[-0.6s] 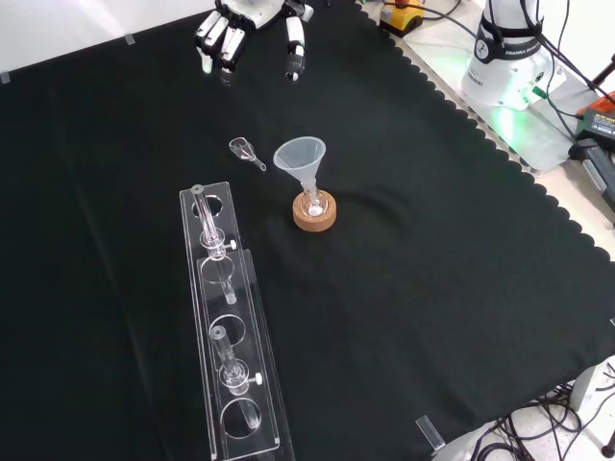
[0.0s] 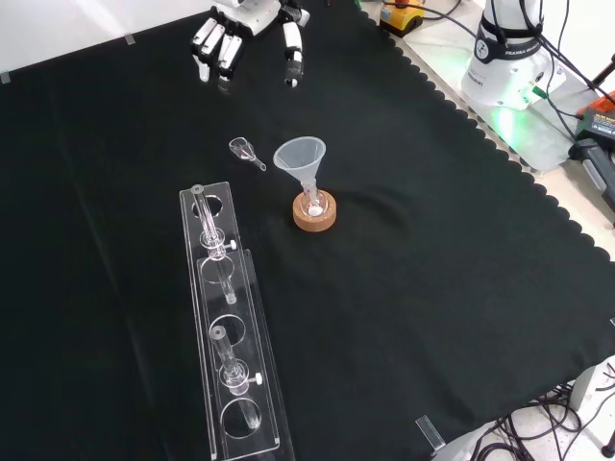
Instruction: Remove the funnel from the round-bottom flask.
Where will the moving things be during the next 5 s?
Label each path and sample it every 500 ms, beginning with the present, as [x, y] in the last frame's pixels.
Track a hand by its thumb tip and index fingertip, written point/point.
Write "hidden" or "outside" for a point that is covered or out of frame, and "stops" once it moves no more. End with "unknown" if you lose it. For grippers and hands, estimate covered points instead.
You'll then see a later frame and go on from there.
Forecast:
white five-fingered robot hand: [292, 85]/[224, 92] [297, 104]/[219, 114] [302, 119]/[216, 134] [309, 124]/[224, 144] [317, 130]/[232, 154] [327, 141]/[241, 164] [337, 153]/[250, 174] [341, 150]/[253, 170] [344, 148]/[256, 165] [349, 152]/[260, 172] [346, 161]/[263, 178]

